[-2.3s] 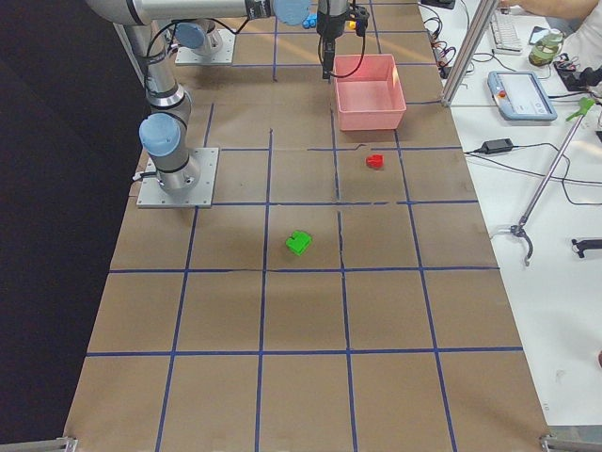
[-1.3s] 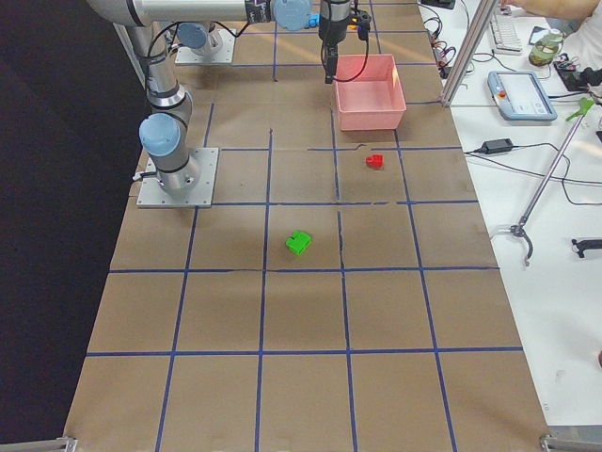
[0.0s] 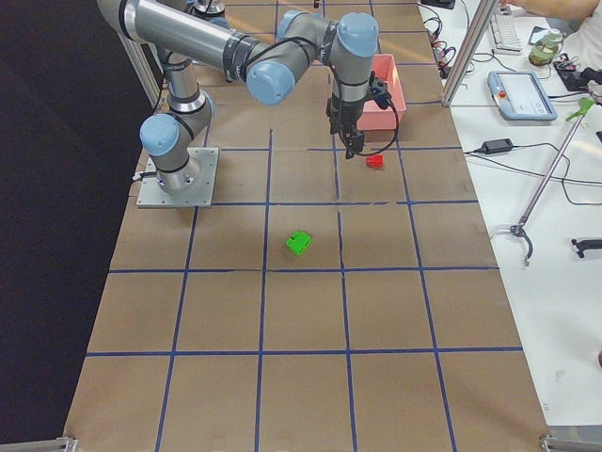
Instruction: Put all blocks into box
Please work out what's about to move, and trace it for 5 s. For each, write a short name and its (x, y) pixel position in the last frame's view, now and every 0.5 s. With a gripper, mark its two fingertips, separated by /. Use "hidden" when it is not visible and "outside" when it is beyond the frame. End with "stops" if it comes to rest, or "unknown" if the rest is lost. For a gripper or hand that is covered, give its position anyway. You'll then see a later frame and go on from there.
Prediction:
blue block: hidden (311, 21) (311, 21) (311, 21) (311, 21) (324, 20) (337, 19) (350, 18) (352, 42) (354, 66) (357, 89)
left gripper: (350, 157)/(335, 135) (332, 193)/(307, 172) (322, 213)/(294, 193) (316, 224)/(287, 206) (309, 235)/(280, 219) (311, 239)/(282, 223) (313, 244)/(284, 228) (314, 248)/(286, 232) (312, 248)/(287, 234) (309, 249)/(287, 237) (307, 250)/(288, 239)
right gripper: outside (313, 22)/(312, 12) (313, 22)/(312, 13) (311, 23)/(311, 15) (310, 24)/(310, 17) (323, 24)/(323, 17) (335, 24)/(335, 16) (347, 24)/(347, 16) (349, 41)/(349, 31) (350, 58)/(350, 47) (352, 74)/(352, 62)

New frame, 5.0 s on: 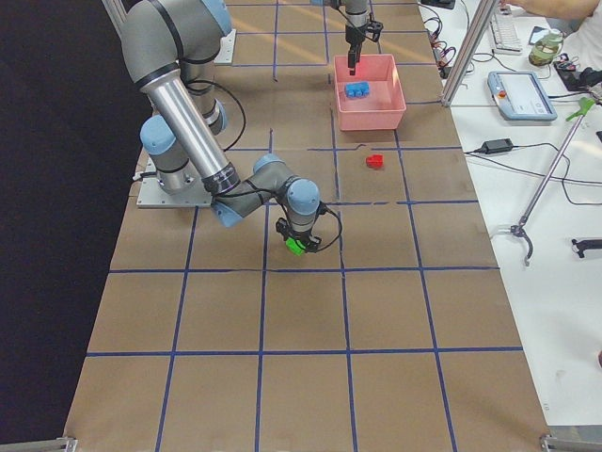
green block: (297, 244) (303, 235) (309, 227) (315, 218) (335, 172) (353, 130) (363, 95) (364, 90) (360, 100) (356, 109) (356, 109)
left gripper: (307, 250)/(288, 239) (313, 240)/(294, 230) (319, 231)/(300, 222) (325, 222)/(307, 213) (343, 177)/(328, 166) (359, 136)/(347, 124) (369, 102)/(361, 90) (374, 94)/(369, 82) (377, 100)/(374, 87) (380, 105)/(378, 92) (389, 124)/(387, 110)
right gripper: (352, 74)/(352, 62) (353, 56)/(353, 44) (354, 37)/(354, 26) (356, 18)/(356, 8) (356, 22)/(356, 14) (357, 25)/(357, 18) outside outside outside outside (361, 59)/(361, 50)

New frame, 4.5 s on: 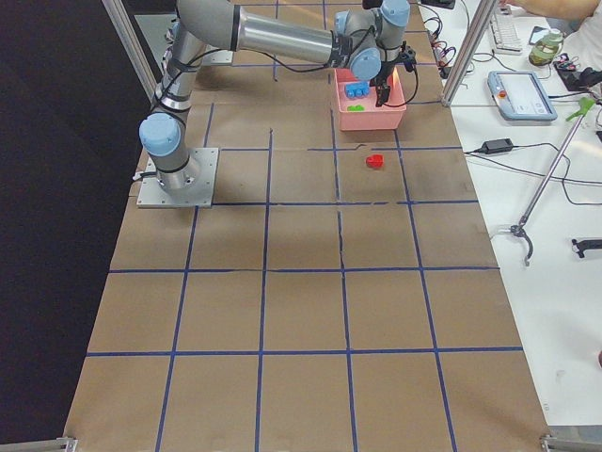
red block: (374, 161) (374, 161) (374, 161) (375, 160) (377, 158) (378, 156) (379, 133) (379, 100) (368, 98) (369, 102) (374, 104)
left gripper: (380, 105)/(378, 92) (389, 124)/(387, 110) (391, 146)/(388, 132) (389, 162)/(386, 149) (386, 161)/(383, 151) (383, 161)/(381, 153) (382, 138)/(380, 131) (381, 105)/(380, 97) (370, 107)/(370, 96) (370, 100)/(369, 88) (367, 95)/(366, 82)
right gripper: outside (361, 59)/(361, 50) (358, 52)/(358, 42) (356, 45)/(356, 34) outside outside outside outside outside outside outside

